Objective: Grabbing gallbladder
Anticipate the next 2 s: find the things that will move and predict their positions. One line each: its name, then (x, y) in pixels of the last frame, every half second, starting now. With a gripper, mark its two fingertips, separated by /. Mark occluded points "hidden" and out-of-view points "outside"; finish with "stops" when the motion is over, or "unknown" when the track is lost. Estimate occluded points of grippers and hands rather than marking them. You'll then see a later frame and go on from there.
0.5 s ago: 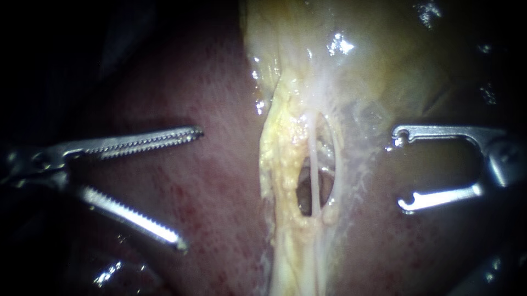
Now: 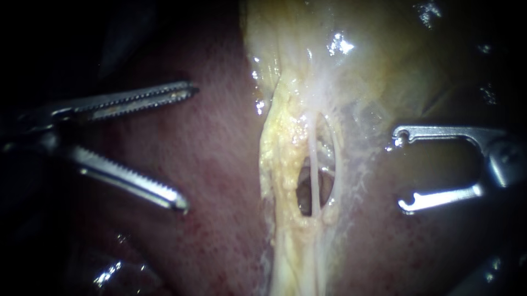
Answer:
left gripper: (195, 88)/(186, 208) (250, 72)/(254, 160) (260, 90)/(262, 152) (269, 108)/(270, 144) (278, 126)/(278, 136)

